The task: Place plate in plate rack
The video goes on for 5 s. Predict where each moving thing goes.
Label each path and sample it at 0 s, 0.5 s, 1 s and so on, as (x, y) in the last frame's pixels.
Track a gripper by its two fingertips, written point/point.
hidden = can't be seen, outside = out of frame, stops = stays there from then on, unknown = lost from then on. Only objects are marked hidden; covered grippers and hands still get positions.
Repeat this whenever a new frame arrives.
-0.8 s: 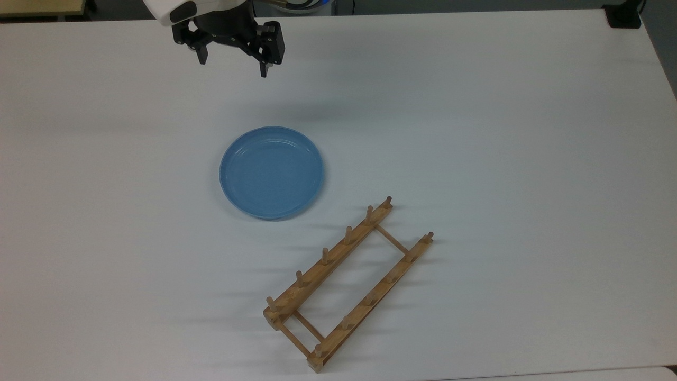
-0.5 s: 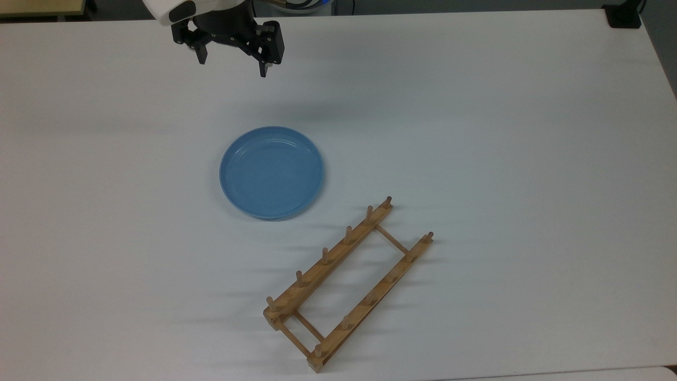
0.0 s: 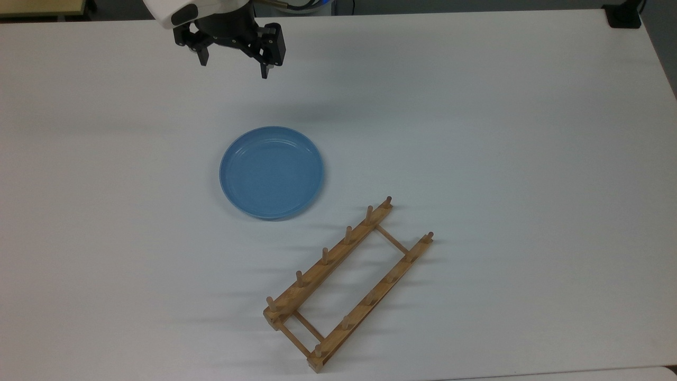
blue plate: (272, 174) (272, 174) (272, 174) (272, 174) (272, 174) (276, 181) (273, 184) (242, 181) (230, 194) (256, 224) (289, 242)
gripper: (209, 62)/(263, 73) (209, 88)/(264, 95) (182, 141)/(230, 144) (190, 169)/(231, 166) (202, 183)/(234, 181) (223, 187)/(231, 187) (225, 190)/(228, 189) (182, 164)/(185, 164) (143, 178)/(147, 178) (185, 192)/(189, 193) (224, 199)/(227, 200)

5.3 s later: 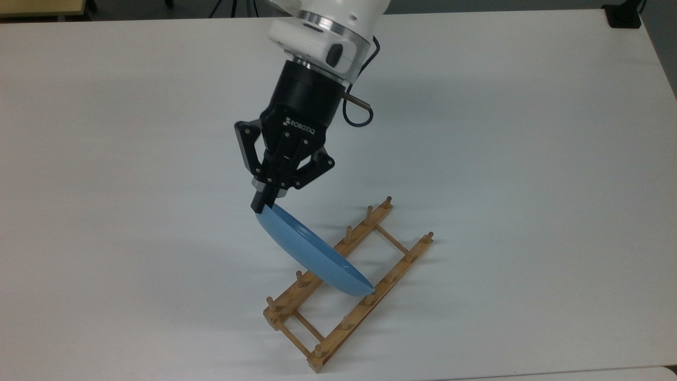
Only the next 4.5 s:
blue plate: (314, 250) (321, 262) (317, 270) (321, 273) (327, 275) (329, 281) (334, 285) stops
gripper: (255, 211)/(259, 212) (263, 221)/(267, 222) (264, 226)/(267, 227) (275, 237)/(278, 238) (286, 237)/(294, 240) (293, 238)/(317, 246) (315, 223)/(345, 234) (283, 126)/(328, 137) (243, 33)/(302, 41) (231, 42)/(288, 50)

